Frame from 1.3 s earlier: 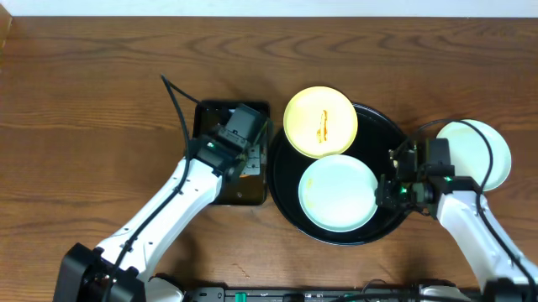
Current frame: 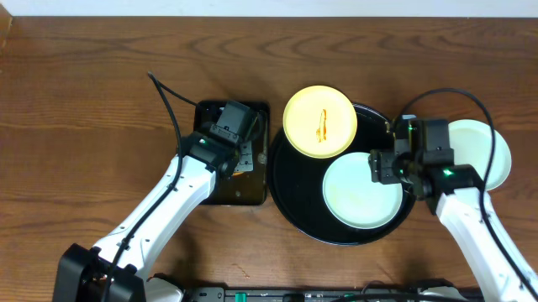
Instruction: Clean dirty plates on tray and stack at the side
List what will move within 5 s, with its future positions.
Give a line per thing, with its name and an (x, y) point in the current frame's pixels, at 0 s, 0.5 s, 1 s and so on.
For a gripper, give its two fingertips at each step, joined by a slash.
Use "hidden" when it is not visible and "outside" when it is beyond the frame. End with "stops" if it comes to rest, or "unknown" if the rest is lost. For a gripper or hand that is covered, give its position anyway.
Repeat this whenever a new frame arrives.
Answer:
pale green plate: (362, 190) (357, 184) (351, 178) (346, 172) (361, 162) (376, 153) (395, 148) (427, 160) (459, 172) (469, 165) (473, 154)
yellow plate: (320, 122) (322, 118) (323, 114) (324, 111) (324, 111) (324, 111) (325, 112) (326, 117) (328, 122) stops
robot's right gripper: (370, 159)/(400, 157) (374, 169)/(395, 166) (378, 177)/(378, 177) (385, 160)/(385, 160) (404, 144)/(404, 144) (393, 133)/(393, 133) (449, 138)/(449, 138) (466, 162)/(468, 163) (430, 212)/(430, 212) (449, 196)/(449, 196) (422, 195)/(429, 200)

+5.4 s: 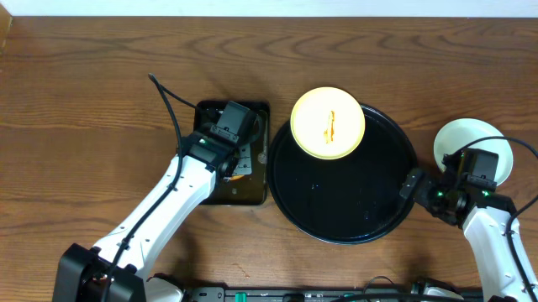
yellow plate: (328, 122) (328, 122) (328, 122) (328, 122) (328, 128) (327, 153) (326, 175) (325, 178) (324, 177) (324, 175) (324, 181)
orange and green sponge: (235, 164) (218, 164) (214, 164) (214, 164) (215, 163) (218, 161) (250, 162) (309, 173) (336, 182) (319, 174) (316, 182)
robot's left gripper: (231, 159)/(232, 159) (210, 159)/(212, 159) (210, 159)/(212, 159) (210, 159)/(212, 159) (210, 159)/(212, 158) (211, 158)/(213, 158) (244, 156)/(245, 156) (319, 173)/(320, 173) (337, 183)/(339, 183) (316, 168)/(317, 169) (310, 187)/(311, 187)
robot's right gripper: (401, 182)/(432, 202) (383, 135)/(417, 138) (365, 108)/(393, 107) (355, 117)/(371, 117) (358, 123)/(362, 124) (358, 154)/(358, 154) (362, 180)/(362, 180) (358, 178)/(358, 178) (357, 179)/(357, 179) stops

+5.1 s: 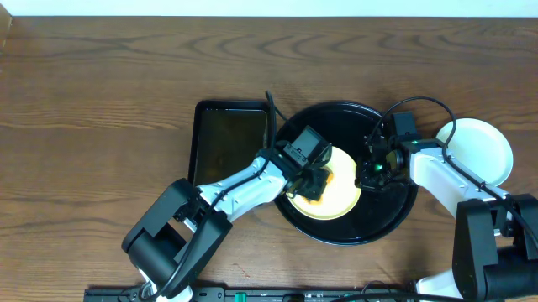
yellow plate: (324, 182) (323, 181) (322, 181) (319, 182) (319, 180) (342, 163) (370, 143) (367, 146) (368, 149) (386, 145) (405, 169)
orange and green sponge: (317, 185) (316, 177) (313, 175) hidden (235, 154) (234, 155) (232, 155) (231, 162) (230, 166) (228, 159) (226, 157)
robot's left gripper: (320, 187)/(321, 188) (312, 174)/(313, 174) (306, 177)/(307, 178) (275, 161)/(277, 161) (232, 149)/(234, 149) (232, 148)/(234, 148) (232, 155)/(233, 154) (228, 164)/(230, 164) (229, 166)/(232, 165) (230, 164)/(231, 164) (220, 162)/(238, 161)
robot's right gripper: (357, 183)/(357, 183) (357, 184)/(357, 184) (357, 184)/(357, 184) (354, 186)/(354, 186) (355, 184)/(355, 184) (376, 158)/(376, 158) (412, 143)/(412, 143) (413, 139)/(413, 139) (397, 135)/(397, 135) (413, 135)/(413, 135) (456, 147)/(456, 147)

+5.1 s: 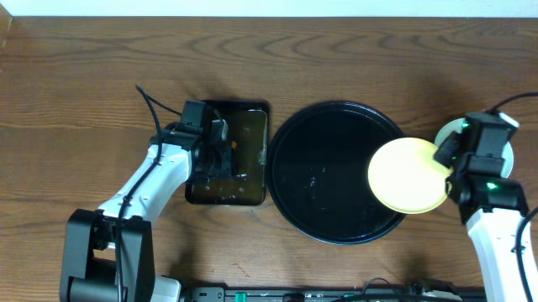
yellow plate: (409, 175) (403, 175) (395, 173) (405, 157) (449, 141) (480, 148) (474, 153) stops
robot's left gripper: (220, 170)/(238, 169) (217, 184)/(236, 182) (217, 184)/(236, 182) (217, 184)/(236, 182) (217, 183)/(236, 182) (217, 183)/(236, 182) (209, 180)/(230, 179) (184, 189)/(216, 184) (162, 199)/(198, 193) (158, 202)/(194, 197) (158, 202)/(194, 197)
robot's right gripper: (466, 146)/(466, 146) (430, 190)/(443, 200) (419, 198)/(424, 202) (422, 176)/(422, 176) (485, 177)/(485, 177) (503, 170)/(506, 181) (443, 160)/(457, 176) (375, 173)/(416, 176) (382, 192)/(426, 192) (389, 196)/(434, 196) (404, 191)/(451, 193)

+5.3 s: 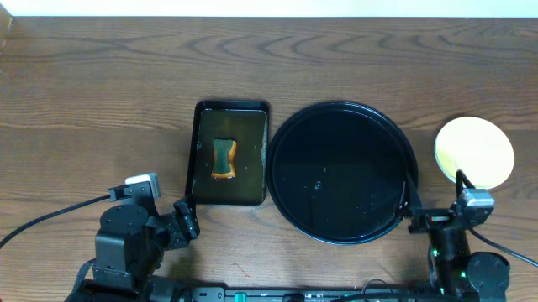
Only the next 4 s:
robot's left gripper: (158, 202)/(194, 197) (158, 202)/(194, 197) (158, 202)/(194, 197) (158, 202)/(194, 197) (151, 198)/(186, 192) (156, 170)/(191, 170) stops
robot's right gripper: (408, 173)/(456, 172) (396, 171)/(440, 171) stops

